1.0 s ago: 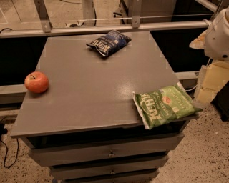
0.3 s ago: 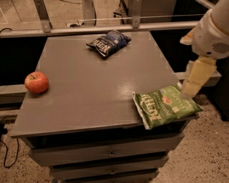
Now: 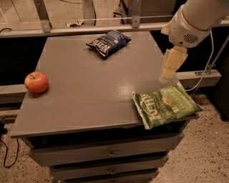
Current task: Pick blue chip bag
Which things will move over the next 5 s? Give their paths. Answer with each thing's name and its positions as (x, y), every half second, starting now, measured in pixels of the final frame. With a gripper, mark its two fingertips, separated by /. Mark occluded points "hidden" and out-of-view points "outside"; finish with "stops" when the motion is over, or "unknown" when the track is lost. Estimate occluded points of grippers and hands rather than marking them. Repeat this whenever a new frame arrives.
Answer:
blue chip bag: (109, 44) (109, 44) (109, 44) (109, 44) (109, 44) (109, 44) (109, 44) (109, 44) (109, 44) (108, 42) (106, 40)
robot gripper with yellow fingers: (162, 81)/(161, 31) (162, 81)/(161, 31) (152, 74)/(153, 28) (137, 64)/(142, 22) (123, 56)/(132, 20) (115, 52)/(127, 21) (107, 51)/(123, 24) (100, 52)/(118, 29) (97, 56)/(115, 33) (99, 55)/(114, 36) (103, 53)/(112, 39)

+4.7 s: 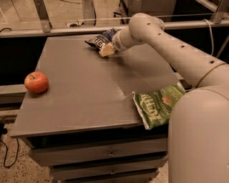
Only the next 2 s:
blue chip bag: (107, 41) (106, 39) (104, 38) (101, 36) (99, 34)
robot gripper with yellow fingers: (100, 55)/(113, 36) (104, 51)/(112, 40) (106, 47)/(111, 39) (106, 43)/(110, 35) (106, 38)/(109, 31)

